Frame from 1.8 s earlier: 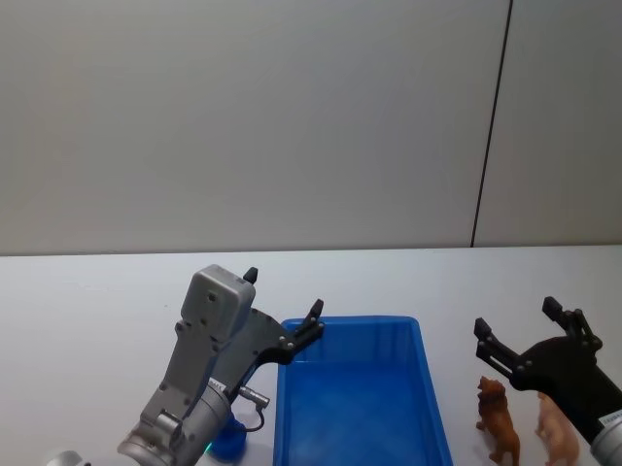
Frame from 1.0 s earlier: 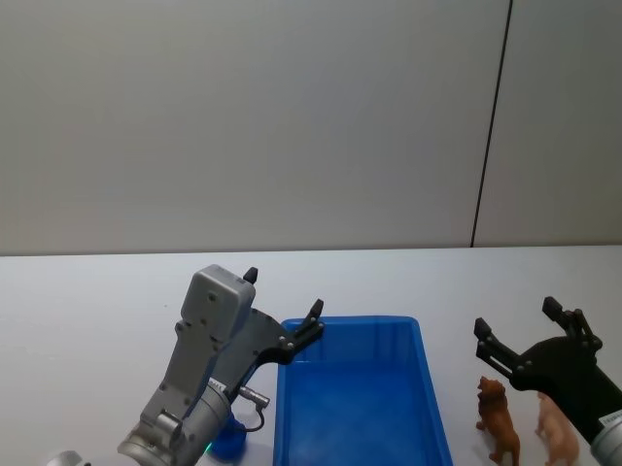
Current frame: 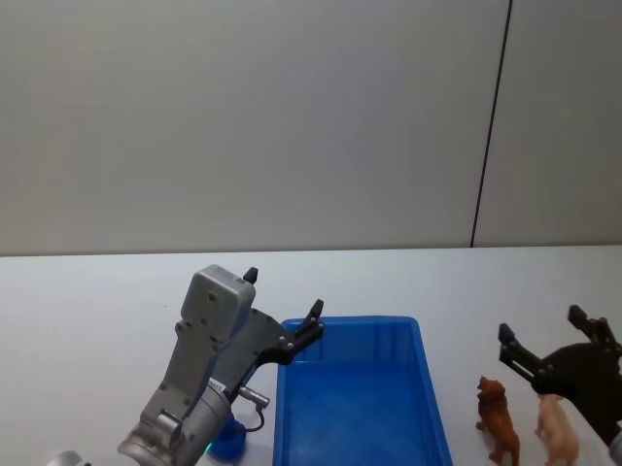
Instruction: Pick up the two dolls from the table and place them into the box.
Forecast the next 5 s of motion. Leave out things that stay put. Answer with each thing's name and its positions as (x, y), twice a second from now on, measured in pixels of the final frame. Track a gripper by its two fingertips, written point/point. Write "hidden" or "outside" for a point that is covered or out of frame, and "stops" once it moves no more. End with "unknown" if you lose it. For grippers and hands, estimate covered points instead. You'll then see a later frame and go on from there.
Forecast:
pink toy pig: (557, 430) (557, 430) (557, 430) (557, 430) (557, 430) (552, 414) (540, 374) (505, 343) (442, 336) (400, 368) (358, 401)
robot's right gripper: (505, 331)/(570, 313) (531, 357)/(598, 343) (531, 391)/(598, 378) (526, 416)/(590, 402) (525, 434)/(578, 423) (538, 430)/(562, 425) (533, 385)/(558, 379) (489, 344)/(513, 335) (415, 340)/(437, 329) (340, 366)/(380, 338) (343, 372)/(395, 338)

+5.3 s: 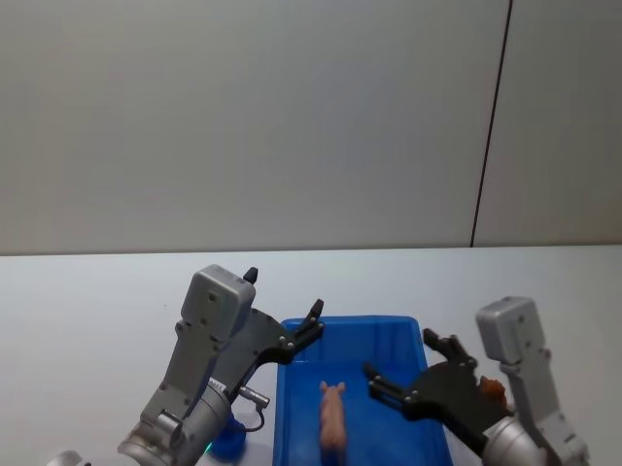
brown toy lion: (498, 420) (498, 420) (498, 420) (498, 420) (492, 403) (487, 386) (476, 374) (440, 382) (405, 390) (376, 396) (376, 396)
robot's right gripper: (367, 367)/(423, 336) (430, 366)/(491, 341) (462, 395)/(523, 373) (465, 425)/(522, 405) (474, 431)/(506, 419) (485, 414)/(506, 406) (461, 373)/(483, 364) (397, 351)/(417, 340) (361, 360)/(397, 339) (366, 361)/(421, 332) (410, 347)/(470, 322)

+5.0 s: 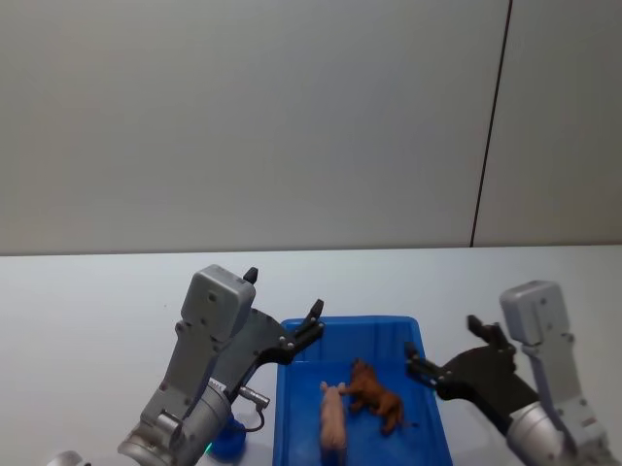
round blue toy: (225, 436) (225, 436) (225, 436) (225, 436) (225, 436) (225, 436) (225, 435) (224, 434) (225, 424) (232, 381) (251, 369)
robot's left gripper: (252, 273)/(315, 304) (253, 273)/(315, 304) (242, 279)/(304, 309) (212, 305)/(274, 331) (191, 339)/(251, 362) (181, 371)/(239, 393) (181, 392)/(235, 412) (205, 410)/(233, 420) (214, 412)/(228, 417) (219, 370)/(230, 375) (254, 324)/(262, 328)
robot's right gripper: (410, 347)/(470, 322) (465, 344)/(528, 325) (483, 344)/(548, 327) (489, 344)/(554, 327) stops

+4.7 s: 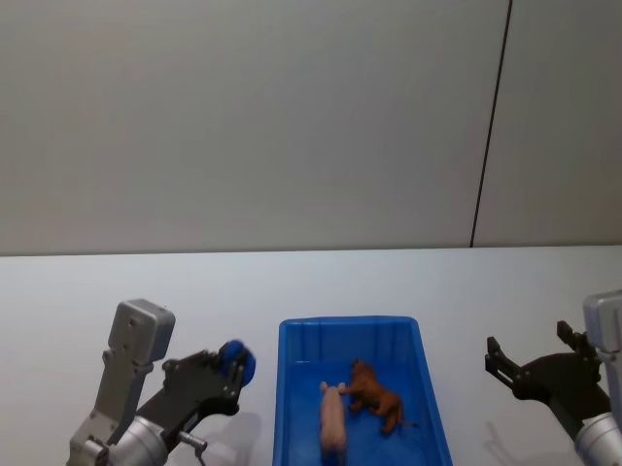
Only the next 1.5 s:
round blue toy: (235, 364) (261, 373) (287, 381) (307, 388)
robot's left gripper: (230, 349)/(239, 353) (272, 309)/(290, 320) (305, 289)/(347, 319) (313, 282)/(365, 323)

